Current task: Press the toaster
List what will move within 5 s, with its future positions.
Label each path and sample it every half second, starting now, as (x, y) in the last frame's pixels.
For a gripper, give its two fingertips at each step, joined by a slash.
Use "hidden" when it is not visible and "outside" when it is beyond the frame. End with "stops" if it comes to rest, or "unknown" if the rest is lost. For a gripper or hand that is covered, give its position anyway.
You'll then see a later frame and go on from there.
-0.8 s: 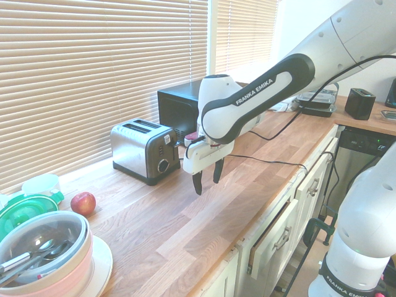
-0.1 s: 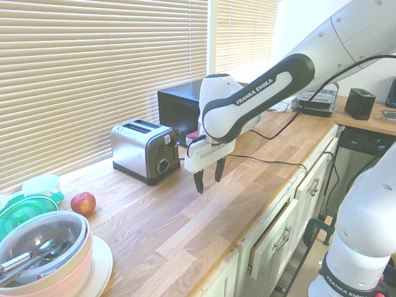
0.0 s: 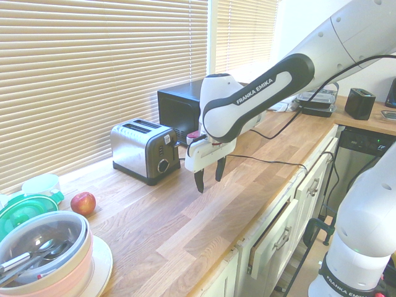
toaster lever: (176, 144) (176, 144) (176, 144) (176, 144) (176, 144) (176, 144) (176, 144) (176, 144) (176, 145) (177, 149) (177, 153)
robot gripper: (202, 192)/(218, 181) (190, 170)/(207, 158) (179, 149)/(197, 138) (173, 140)/(191, 131) (174, 140)/(189, 132) (172, 138)/(181, 132) (171, 140)/(174, 139) (173, 144)/(175, 142) (174, 145)/(176, 144) (174, 149)/(177, 148) (174, 153)/(177, 152)

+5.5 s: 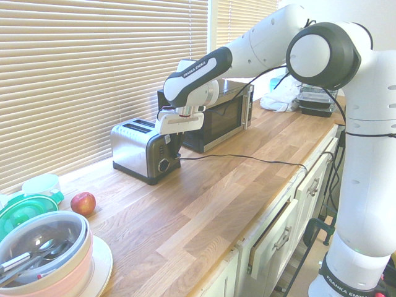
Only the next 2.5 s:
robot gripper: (174, 157)/(177, 155) (184, 155)/(188, 153) (195, 153)/(199, 151) (204, 151)/(209, 149) (205, 155)/(210, 152) (206, 159)/(211, 156)

